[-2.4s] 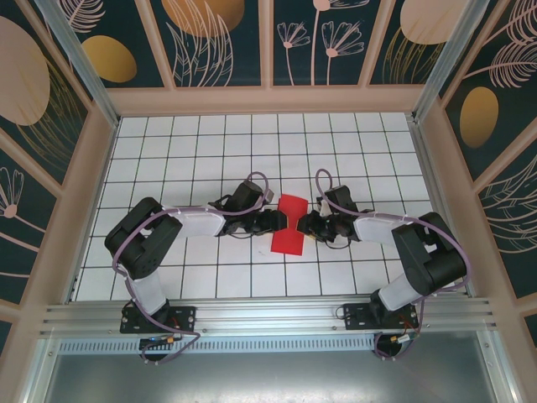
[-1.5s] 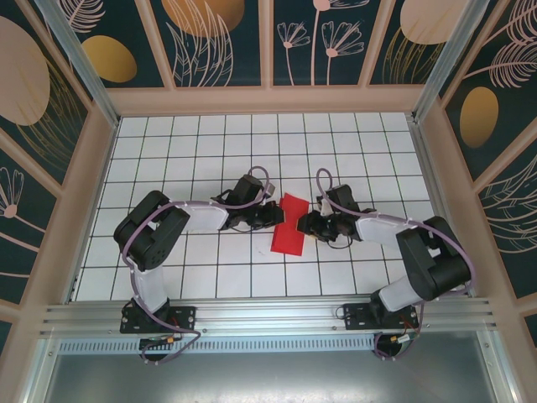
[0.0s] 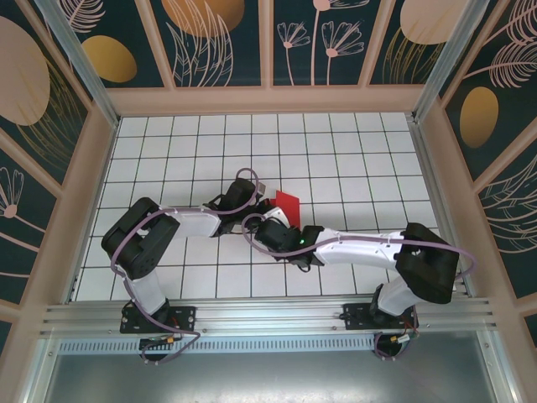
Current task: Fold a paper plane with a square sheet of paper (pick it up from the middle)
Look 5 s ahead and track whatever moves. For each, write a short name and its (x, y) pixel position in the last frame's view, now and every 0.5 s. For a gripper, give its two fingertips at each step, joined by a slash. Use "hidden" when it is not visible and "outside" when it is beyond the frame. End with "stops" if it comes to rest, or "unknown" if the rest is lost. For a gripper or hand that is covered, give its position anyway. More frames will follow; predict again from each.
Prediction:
red folded paper: (285, 222) (285, 223) (285, 223) (284, 223) (281, 230) (282, 235) (284, 236) stops
robot's left gripper: (280, 217)/(280, 217) (280, 217)/(280, 217) (275, 211)/(286, 206) (246, 204)/(261, 198) (249, 217)/(254, 215) (259, 236)/(259, 236) (258, 250)/(258, 250) stops
robot's right gripper: (275, 242)/(287, 235) (282, 237)/(285, 236) (282, 232)/(283, 232) (278, 230)/(278, 230) (271, 234)/(272, 234) (265, 237)/(266, 238) (267, 244)/(268, 244) (277, 244)/(277, 244) (283, 240)/(284, 240) (286, 239)/(288, 239) (289, 242)/(291, 242)

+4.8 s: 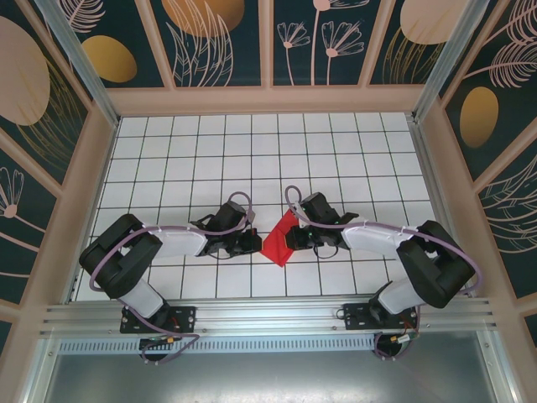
robot's left gripper: (261, 247)/(261, 247) (261, 247)/(261, 247) (261, 247)/(261, 247) (261, 247)/(261, 247) (261, 247)/(261, 247) (261, 247)/(261, 247) (258, 232)/(264, 231) (274, 225)/(276, 224) (275, 228)/(278, 227) (273, 234)/(275, 233) (270, 237)/(270, 237)

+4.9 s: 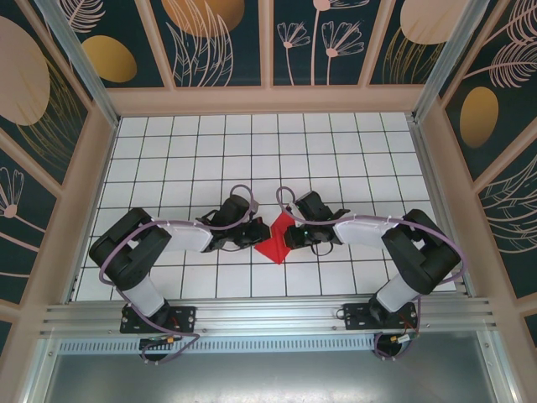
robot's left gripper: (271, 236)/(271, 236) (268, 241)/(268, 241) (268, 241)/(268, 241) (267, 240)/(267, 240) (278, 226)/(278, 226) (276, 231)/(276, 231) (275, 230)/(276, 230) (274, 226)/(277, 225) (274, 224)/(276, 224) (275, 220)/(275, 220) (276, 231)/(276, 231)

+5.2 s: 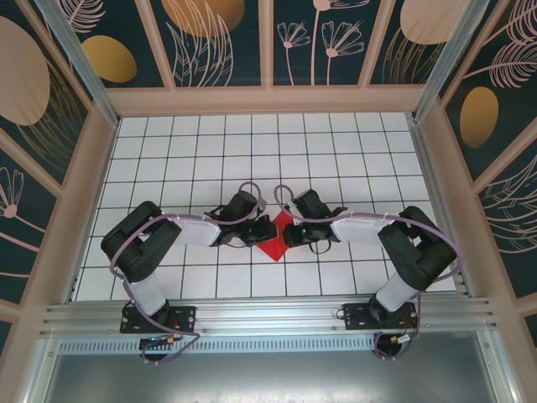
robot's left gripper: (277, 235)/(277, 235) (277, 238)/(277, 237) (275, 239)/(276, 238) (277, 246)/(278, 246) (277, 244)/(278, 243) (279, 256)/(280, 255) stops

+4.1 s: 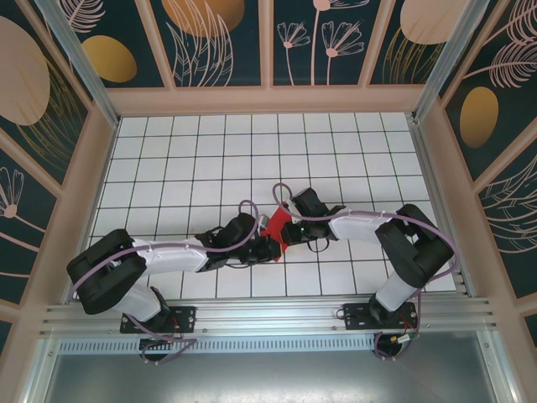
robot's left gripper: (280, 253)/(282, 253) (279, 256)/(281, 256) (277, 251)/(279, 250) (275, 234)/(275, 234) (272, 237)/(273, 236) (275, 223)/(277, 223) (273, 228)/(274, 227) stops
robot's right gripper: (284, 238)/(285, 238) (284, 238)/(285, 238) (284, 238)/(285, 237) (284, 238)/(285, 237) (284, 237)/(285, 237) (284, 237)/(285, 237) (282, 237)/(286, 236) (285, 228)/(288, 228) (273, 251)/(273, 251) (275, 257)/(276, 257) (275, 250)/(277, 251)

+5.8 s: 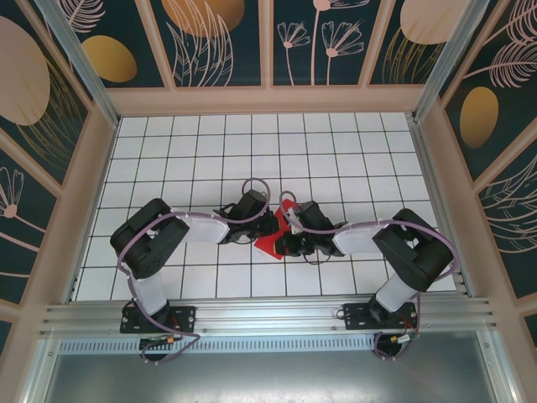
red folded paper: (280, 229) (280, 230) (281, 231) (282, 231) (281, 231) (281, 231) (280, 231) (279, 230) (279, 227) (290, 216) (323, 212)
robot's left gripper: (274, 226)/(276, 226) (266, 216)/(268, 215) (268, 209)/(269, 209) (276, 228)/(276, 228) (278, 232)/(278, 232) (278, 233)/(278, 233) (278, 233)/(278, 233) (278, 233)/(278, 233) (277, 233)/(278, 233) (263, 216)/(268, 214) (221, 209)/(227, 207)
robot's right gripper: (276, 250)/(276, 250) (276, 251)/(277, 251) (285, 228)/(295, 230) (289, 232)/(301, 237) (288, 235)/(299, 240) (288, 235)/(296, 239) (286, 232)/(294, 236) (285, 234)/(292, 237) (286, 237)/(288, 238) (296, 212)/(297, 212) (313, 215)/(314, 215)

